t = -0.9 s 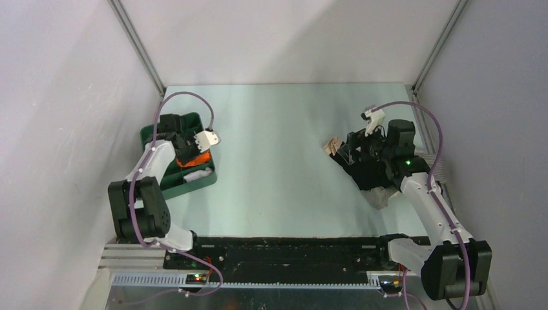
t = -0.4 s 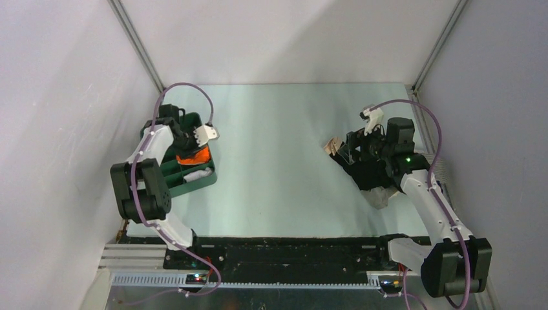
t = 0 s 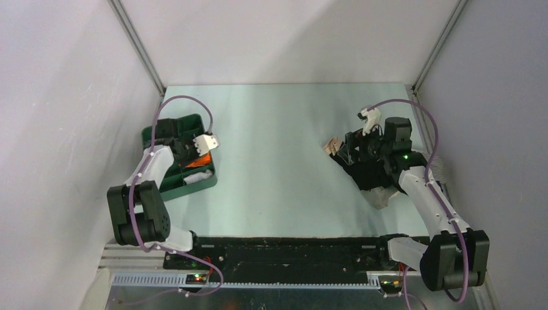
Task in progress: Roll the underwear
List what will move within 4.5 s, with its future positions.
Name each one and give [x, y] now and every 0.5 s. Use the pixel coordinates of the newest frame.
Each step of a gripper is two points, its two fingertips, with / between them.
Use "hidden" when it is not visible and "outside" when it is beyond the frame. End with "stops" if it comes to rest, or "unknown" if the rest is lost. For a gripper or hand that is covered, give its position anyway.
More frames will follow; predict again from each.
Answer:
green divided tray: [179, 158] [181, 159] [181, 159] [181, 159] [181, 159] [181, 159] [180, 158] [202, 163] [199, 158] [198, 157]
orange rolled underwear: [195, 160] [197, 167] [197, 167] [197, 166] [197, 165] [196, 165] [196, 164] [217, 161] [217, 155] [217, 153]
white rolled underwear: [198, 176] [198, 181] [198, 181] [198, 181] [198, 181] [198, 180] [198, 178] [224, 172] [227, 162] [227, 161]
robot's left gripper: [193, 156]/[195, 161] [194, 165]/[197, 170] [196, 166]/[199, 171] [197, 168]/[198, 172] [196, 168]/[198, 171] [195, 170]/[198, 172] [196, 169]/[200, 170] [222, 166]/[225, 168] [212, 145]/[226, 156] [198, 108]/[219, 120]
robot's right gripper: [338, 152]/[355, 143] [339, 151]/[356, 143] [338, 149]/[355, 141] [340, 149]/[357, 141] [339, 150]/[356, 143] [338, 151]/[355, 144] [338, 150]/[354, 143] [338, 150]/[355, 143] [339, 152]/[356, 145] [342, 117]/[366, 112]

